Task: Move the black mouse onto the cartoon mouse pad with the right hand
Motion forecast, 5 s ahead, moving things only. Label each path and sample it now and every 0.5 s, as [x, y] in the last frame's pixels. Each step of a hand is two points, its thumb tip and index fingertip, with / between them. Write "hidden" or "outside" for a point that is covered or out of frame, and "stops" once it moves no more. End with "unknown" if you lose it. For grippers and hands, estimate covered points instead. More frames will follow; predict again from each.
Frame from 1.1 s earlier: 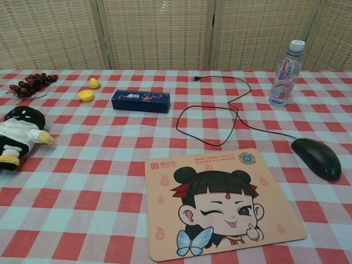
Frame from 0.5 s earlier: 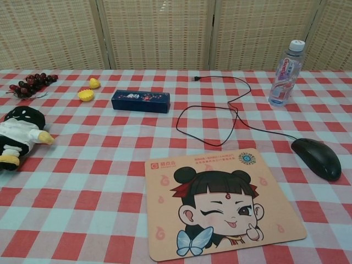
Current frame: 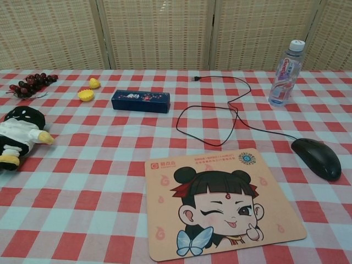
black wired mouse: [318, 158] [318, 158] [318, 158] [318, 158] [318, 158] [306, 157] [302, 156] stops
right silver robot hand: outside outside outside outside [341, 161]/[351, 144] [324, 167]/[344, 155] [322, 173]/[323, 156] [338, 167]/[310, 144] [331, 148]/[296, 127] [325, 153]/[288, 134] [321, 162]/[287, 145]

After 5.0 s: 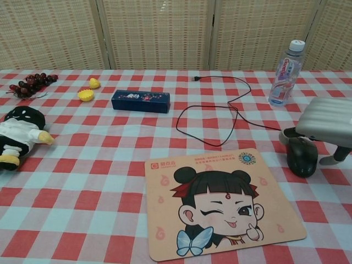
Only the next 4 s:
black wired mouse: [301, 156] [305, 157] [298, 155] [272, 163] [246, 178] [231, 188] [225, 190] [221, 190] [221, 190]
right silver robot hand: [321, 162]/[287, 145] [321, 163]/[290, 146] [314, 162]/[284, 145] [288, 166]/[255, 152] [262, 178]/[226, 168] [247, 186]/[210, 180] [247, 184]/[198, 177] [282, 161]/[231, 145] [331, 135]/[301, 109]

